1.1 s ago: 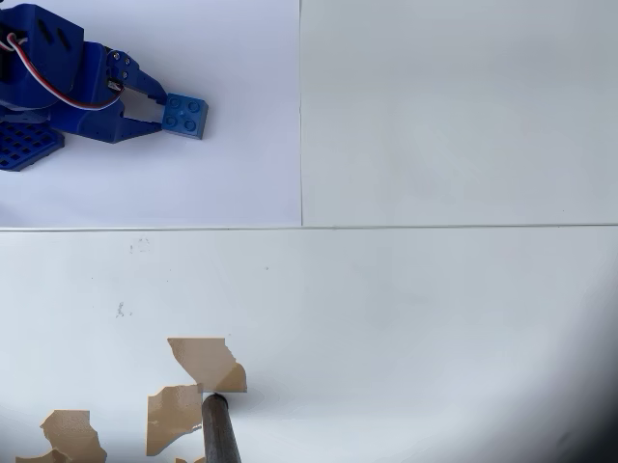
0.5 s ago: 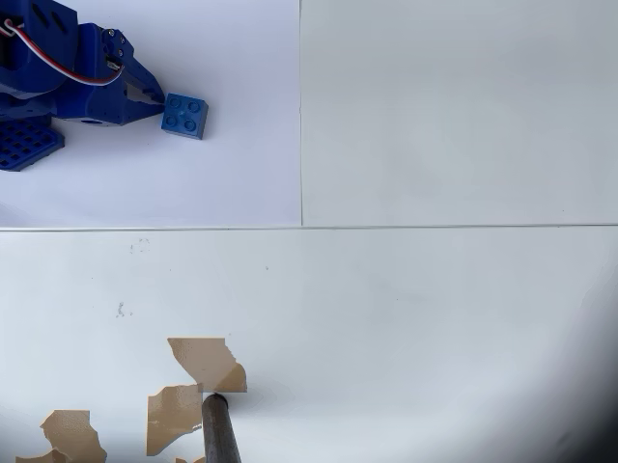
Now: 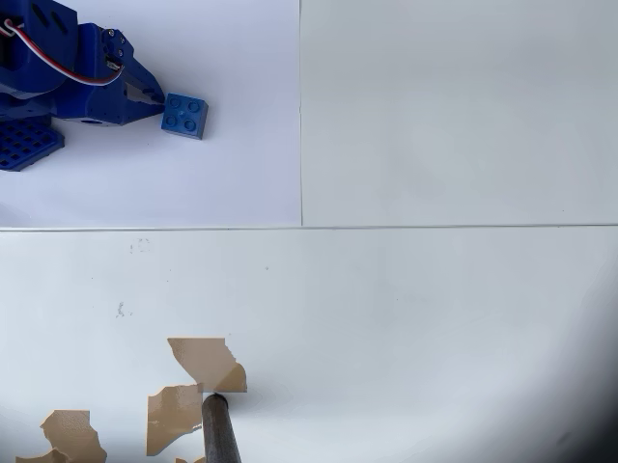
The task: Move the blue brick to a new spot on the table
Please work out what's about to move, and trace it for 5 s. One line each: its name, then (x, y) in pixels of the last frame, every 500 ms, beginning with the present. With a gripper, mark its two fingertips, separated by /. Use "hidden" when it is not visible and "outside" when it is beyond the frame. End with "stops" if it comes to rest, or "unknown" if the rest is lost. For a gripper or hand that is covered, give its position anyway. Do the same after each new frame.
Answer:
blue brick: (184, 116) (184, 116) (184, 116) (184, 116) (184, 116) (193, 112) (220, 102) (298, 99) hidden hidden hidden
gripper: (165, 107)/(165, 107) (165, 107)/(165, 107) (160, 121)/(160, 119) (162, 129)/(168, 78) (180, 149)/(189, 95) (191, 142)/(195, 117) (228, 122)/(235, 96) (305, 116)/(314, 90) (340, 138)/(350, 113) (354, 158)/(364, 135) (358, 173)/(376, 134)

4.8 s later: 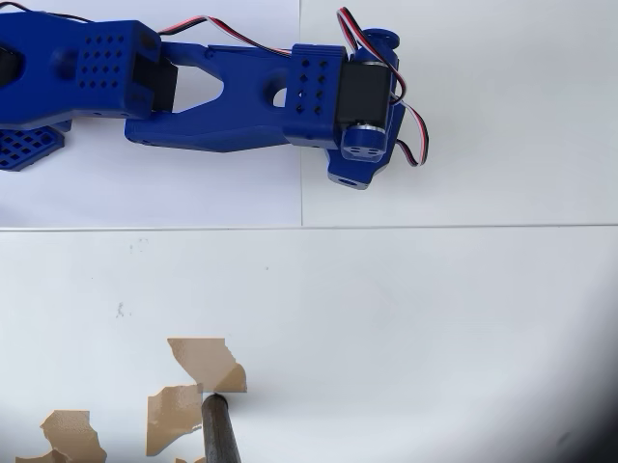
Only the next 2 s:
gripper: (359, 166)/(372, 137) (352, 165)/(375, 122) (280, 82)/(298, 39) (127, 86)/(129, 74) (122, 117)/(122, 116)

